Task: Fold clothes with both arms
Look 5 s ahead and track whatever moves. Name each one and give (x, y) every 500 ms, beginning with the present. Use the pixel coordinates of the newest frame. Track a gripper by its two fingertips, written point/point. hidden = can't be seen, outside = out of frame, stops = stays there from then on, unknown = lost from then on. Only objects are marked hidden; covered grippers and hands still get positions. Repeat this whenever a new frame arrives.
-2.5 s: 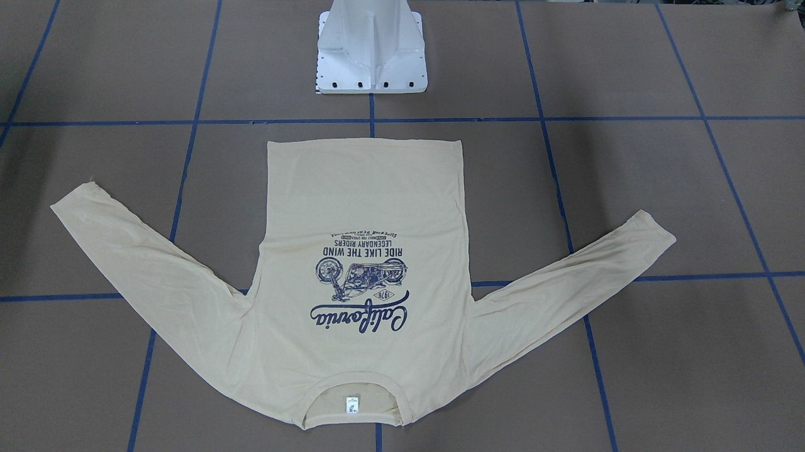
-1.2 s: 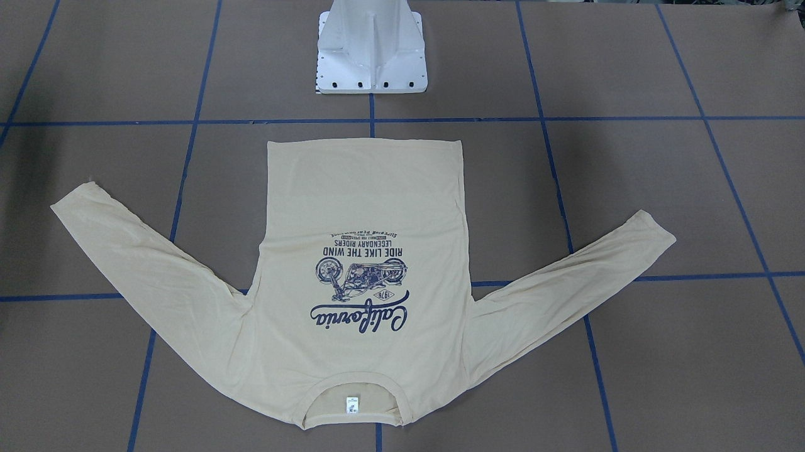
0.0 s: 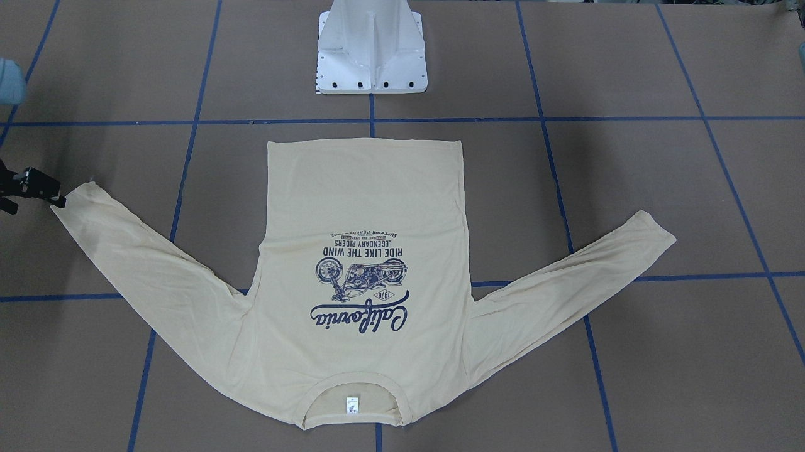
beige long-sleeve shirt: (356, 290) (356, 290) (356, 290) (356, 290) (356, 290) (356, 290) (356, 290) (365, 291) (374, 292) (381, 293) (382, 293)
robot's right gripper: (62, 205)/(18, 211) (82, 198)/(39, 204) (82, 202)/(43, 207) (77, 203)/(51, 206) (73, 204)/(68, 205) (69, 202)/(68, 202) (69, 202)/(68, 202) (129, 228)/(128, 229) (272, 260)/(270, 261) (379, 275)/(377, 276) (397, 302)/(395, 302)

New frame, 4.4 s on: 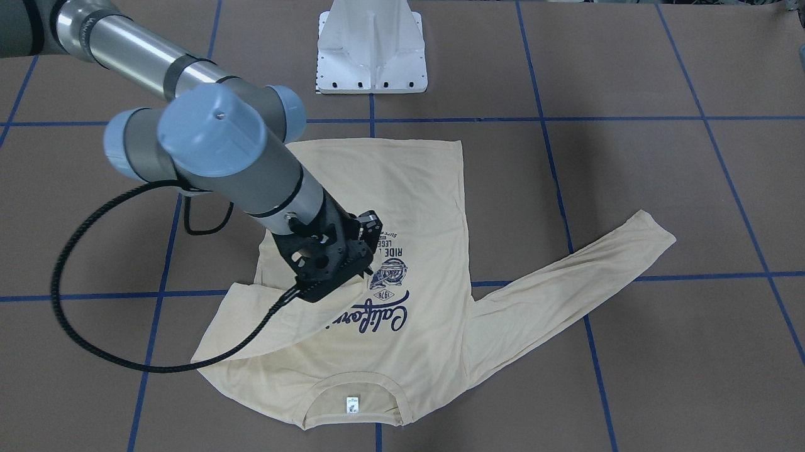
robot's left gripper: outside outside outside outside outside/(784, 203) (750, 225)/(706, 220) (681, 228)/(641, 230) (680, 226)/(642, 230) (679, 229)/(645, 234) (675, 232)/(646, 236) (665, 235)/(652, 237)
robot's right gripper: (366, 272)/(364, 273) (395, 296)/(393, 297) (416, 314)/(414, 316) (449, 303)/(413, 321) (427, 276)/(373, 295) (323, 257)/(265, 266) (231, 235)/(172, 242) (208, 225)/(150, 233) stops

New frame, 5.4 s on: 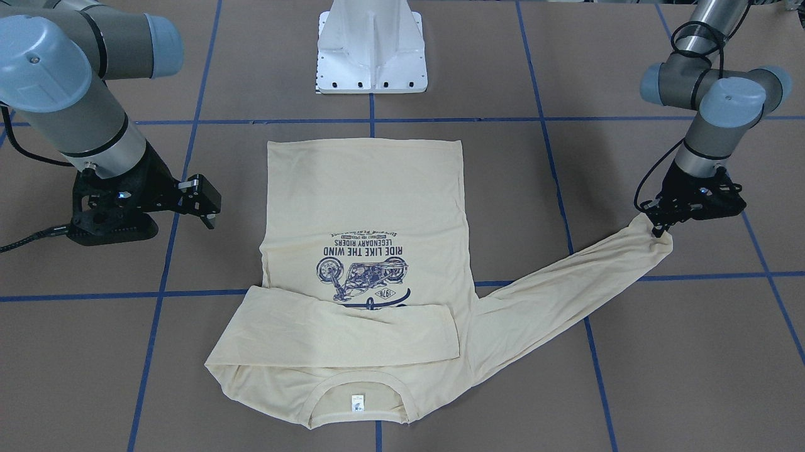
beige long-sleeve shirt: (384, 293) (380, 294) (376, 295) (368, 295) (361, 294) stops
robot's left gripper: (655, 235)/(655, 235) (628, 226)/(627, 226) (603, 248)/(603, 248) (557, 240)/(556, 240) (404, 202)/(403, 202) (321, 238)/(320, 238) (299, 240)/(298, 240) (281, 229)/(255, 222) (350, 248)/(307, 236) (392, 235)/(351, 228) (412, 188)/(367, 181)
robot's right gripper: (211, 225)/(152, 231) (203, 225)/(145, 230) (179, 220)/(122, 224) (164, 213)/(107, 216) (145, 213)/(88, 214) (139, 215)/(82, 216) (139, 220)/(82, 219) (141, 222)/(84, 222) (149, 222)/(93, 227) (144, 212)/(89, 218) (138, 173)/(87, 177)

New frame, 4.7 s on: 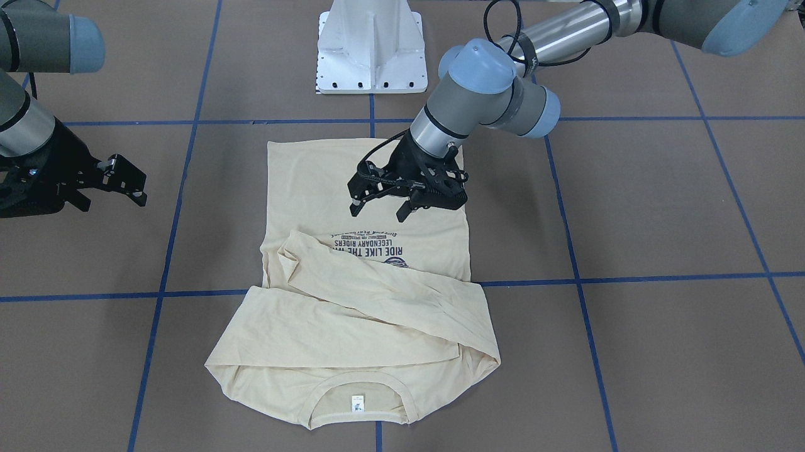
robot's left gripper: (396, 220)/(353, 214) (423, 181)/(377, 174) (428, 163)/(383, 153) (423, 155)/(378, 143) (421, 151)/(376, 138) (422, 150)/(376, 137) (421, 150)/(376, 137) (421, 149)/(376, 136) (425, 150)/(379, 138) (435, 152)/(393, 144) (466, 159)/(428, 158)
robot's right gripper: (142, 202)/(90, 207) (143, 161)/(93, 164) (218, 138)/(173, 140) (270, 130)/(229, 132) (294, 142)/(257, 144) (293, 146)/(258, 147) (288, 147)/(257, 148) (278, 149)/(268, 149) (276, 143)/(275, 143) (280, 136)/(279, 136) (279, 134)/(278, 134)

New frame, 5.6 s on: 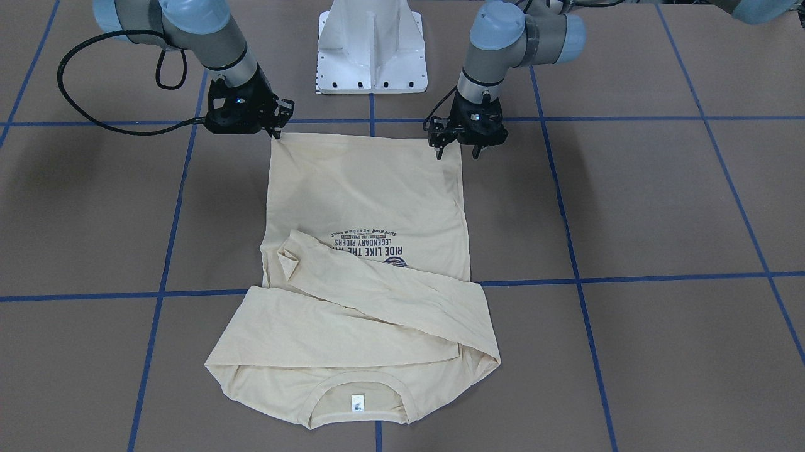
beige long-sleeve shirt: (358, 291) (358, 291) (357, 291) (357, 291) (357, 291) (357, 291) (356, 290) (355, 288) (358, 263) (364, 220) (370, 184)
robot's left gripper: (472, 157)/(439, 157) (470, 153)/(441, 154) (466, 151)/(442, 151) (464, 147)/(442, 148) (459, 143)/(440, 144) (454, 143)/(441, 143) (451, 143)/(445, 143) (447, 139)/(446, 139) (449, 94)/(449, 93) (447, 36)/(446, 36) (441, 23)/(440, 23)
robot's right gripper: (277, 136)/(276, 136) (277, 137)/(276, 137) (274, 139)/(273, 139) (272, 140)/(271, 140) (271, 140)/(270, 140) (270, 141)/(269, 141) (268, 142)/(267, 142) (266, 142)/(265, 142) (254, 123)/(253, 123) (252, 82)/(251, 82) (245, 74)/(244, 74)

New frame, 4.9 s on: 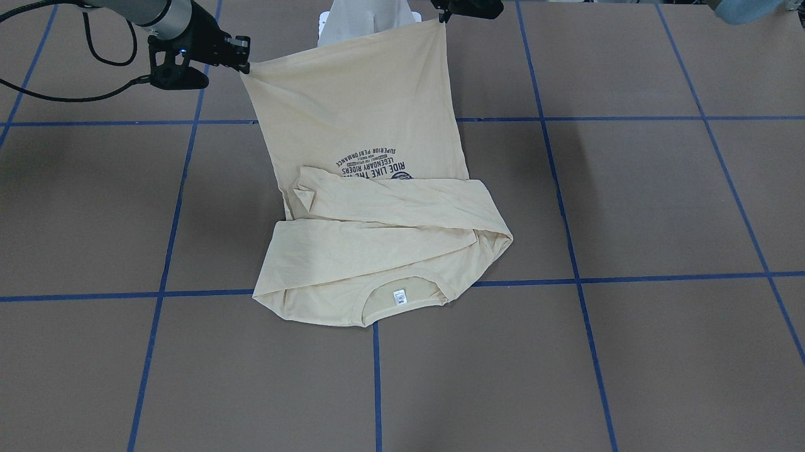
beige long-sleeve shirt: (370, 182) (371, 200) (372, 216) (374, 222) (376, 232) (379, 241) stops
robot's left gripper: (442, 21)/(441, 21) (449, 53)/(448, 53) (483, 106)/(483, 106) (493, 120)/(493, 120) (483, 160)/(482, 160) (485, 206)/(484, 206) (497, 231)/(497, 231) (501, 248)/(500, 248) (504, 251)/(503, 252) (491, 246)/(490, 246) (489, 245)/(488, 246)
robot's right gripper: (247, 70)/(246, 70) (234, 114)/(233, 114) (238, 153)/(237, 153) (237, 172)/(236, 172) (249, 211)/(248, 211) (257, 260)/(256, 259) (260, 277)/(259, 277) (258, 286)/(257, 285) (263, 290)/(262, 290) (278, 283)/(277, 283) (282, 283)/(277, 284)

